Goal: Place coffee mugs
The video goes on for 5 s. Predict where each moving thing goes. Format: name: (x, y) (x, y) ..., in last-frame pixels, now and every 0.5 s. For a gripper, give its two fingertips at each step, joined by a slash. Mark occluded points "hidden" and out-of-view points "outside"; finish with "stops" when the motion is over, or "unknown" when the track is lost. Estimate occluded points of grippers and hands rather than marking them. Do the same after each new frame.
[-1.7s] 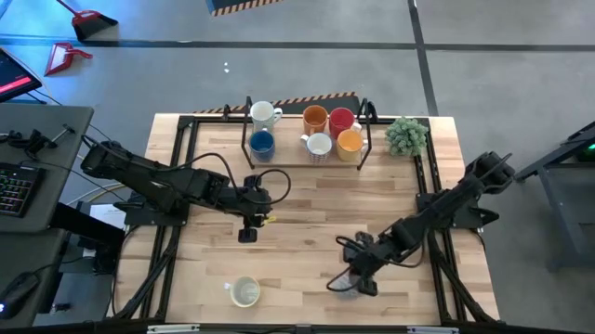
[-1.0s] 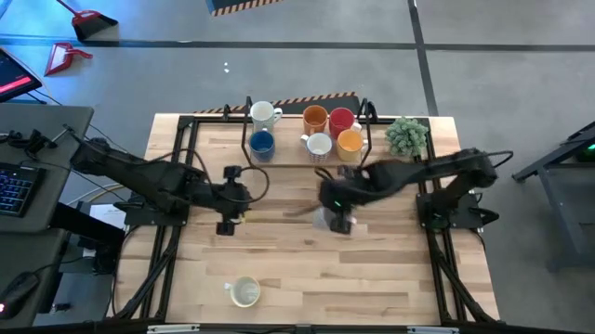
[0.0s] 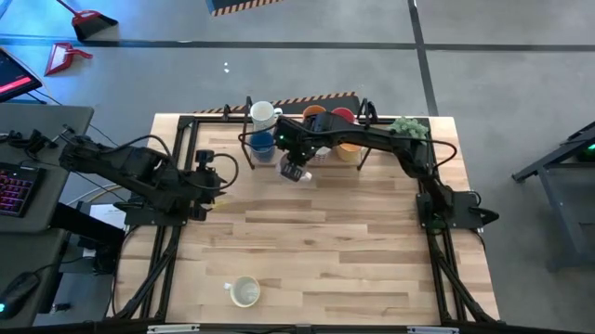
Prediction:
white mug: (292, 170) (290, 181) (289, 191) (288, 197) (288, 198) stops
robot's right gripper: (292, 159)/(292, 159) (290, 180)/(290, 180) (288, 188)/(288, 188) (287, 186)/(287, 186) (287, 190)/(287, 189) (285, 194)/(285, 193) (284, 195)/(287, 189) (294, 161)/(297, 154) (293, 132)/(297, 126) (296, 109)/(301, 106) (296, 107)/(298, 106)

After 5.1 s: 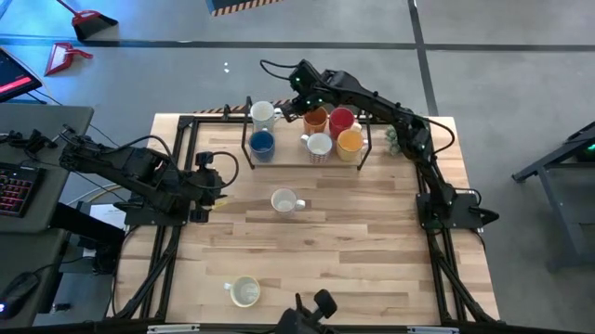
robot's left gripper: (227, 186)/(227, 194) (227, 186)/(227, 194) (227, 186)/(226, 194) (227, 186)/(226, 194) (227, 186)/(226, 194) (227, 178)/(229, 185) (231, 177)/(234, 184) (232, 173)/(234, 181) (232, 169)/(234, 177) (236, 159)/(238, 167) (262, 117)/(264, 125)
robot's right gripper: (295, 107)/(296, 107) (280, 113)/(280, 113) (276, 118)/(276, 118) (268, 112)/(268, 112) (271, 117)/(271, 117) (278, 95)/(278, 95) (263, 84)/(266, 82) (261, 92)/(264, 88) (302, 108)/(304, 102) (319, 165)/(321, 159) (347, 178)/(349, 172)

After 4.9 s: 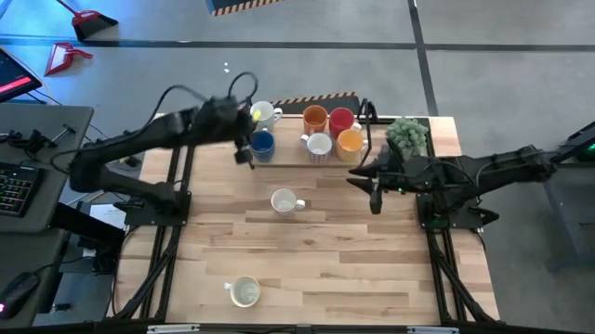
robot's left gripper: (257, 125)/(259, 133) (265, 103)/(266, 110) (264, 104)/(264, 111) (257, 100)/(257, 107) (261, 101)/(261, 107) (262, 97)/(263, 104) (264, 101)/(264, 108) (264, 103)/(264, 106) stops
robot's right gripper: (346, 178)/(348, 171) (348, 182)/(349, 175) (347, 186)/(349, 180) (347, 188)/(349, 182) (347, 189)/(349, 183) (348, 190)/(349, 184) (348, 191)/(349, 185) (349, 192)/(350, 185) (349, 192)/(350, 186) (349, 196)/(350, 189) (351, 198)/(351, 191)

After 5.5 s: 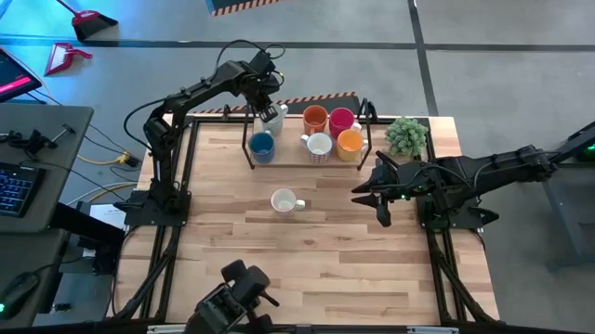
robot's left gripper: (268, 107)/(268, 107) (272, 109)/(272, 109) (275, 112)/(275, 112) (276, 112)/(276, 112) (279, 113)/(279, 113) (274, 112)/(274, 112) (276, 109)/(276, 109) (271, 112)/(271, 112) stops

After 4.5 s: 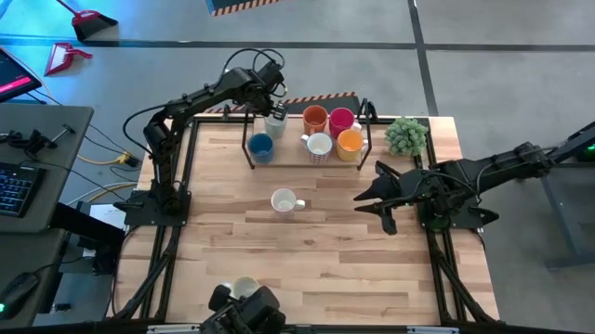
robot's left gripper: (266, 111)/(266, 111) (267, 111)/(268, 111) (267, 111)/(268, 111) (265, 110)/(269, 112) (263, 108)/(268, 110) (269, 98)/(274, 101) (275, 96)/(279, 102) (293, 110)/(296, 116) (295, 107)/(298, 112) (295, 110)/(296, 112) (292, 113)/(293, 115)
robot's right gripper: (355, 209)/(354, 201) (355, 209)/(354, 201) (355, 209)/(354, 202) (355, 209)/(354, 202) (355, 209)/(354, 202) (354, 205)/(354, 198) (332, 180)/(334, 173) stops

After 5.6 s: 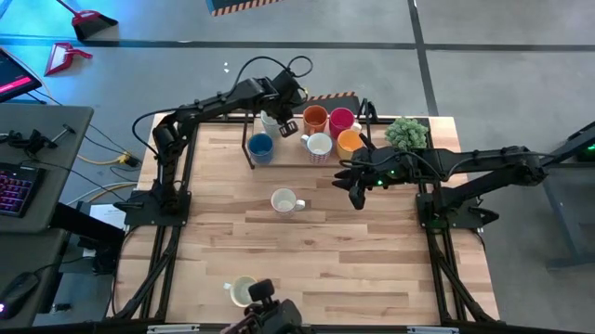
robot's left gripper: (288, 114)/(289, 115) (286, 114)/(287, 116) (283, 115)/(284, 117) (281, 116)/(281, 117) (282, 113)/(282, 114) (296, 103)/(296, 104) (286, 127)/(286, 129) (250, 149)/(251, 151) (235, 155)/(235, 157) stops
robot's right gripper: (332, 183)/(334, 177) (332, 184)/(334, 178) (332, 185)/(334, 179) (333, 186)/(334, 180) (333, 187)/(334, 181) (336, 187)/(338, 181) (329, 183)/(331, 177) (297, 188)/(298, 181) (288, 205)/(288, 197) (288, 213)/(288, 205) (284, 217)/(283, 209)

